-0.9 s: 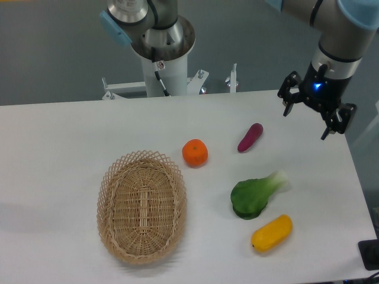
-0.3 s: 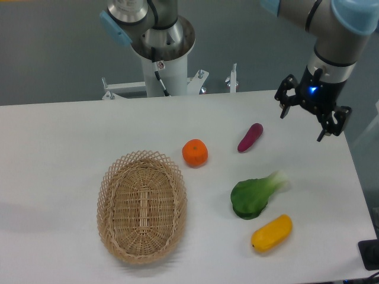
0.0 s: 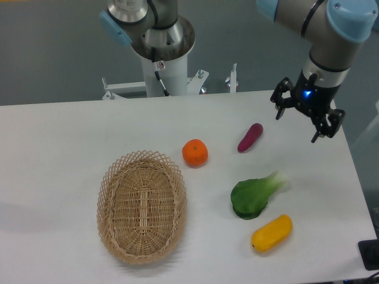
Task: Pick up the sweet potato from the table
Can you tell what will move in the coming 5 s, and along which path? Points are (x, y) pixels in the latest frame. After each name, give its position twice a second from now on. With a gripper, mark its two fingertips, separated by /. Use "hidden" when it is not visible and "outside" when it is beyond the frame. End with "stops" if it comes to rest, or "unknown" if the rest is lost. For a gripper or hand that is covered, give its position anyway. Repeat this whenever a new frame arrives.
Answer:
purple sweet potato: (250, 137) (250, 137) (250, 137) (250, 137) (250, 137) (250, 137) (250, 137) (255, 140) (260, 146) (268, 158) (269, 164)
gripper: (312, 138)/(280, 117) (297, 141)/(267, 120) (284, 147)/(259, 129) (273, 146)/(251, 127) (266, 141)/(246, 121) (261, 141)/(241, 122) (259, 141)/(246, 128) (257, 138)/(252, 132) (268, 144)/(262, 139) (277, 156)/(268, 151) (279, 160)/(270, 155)

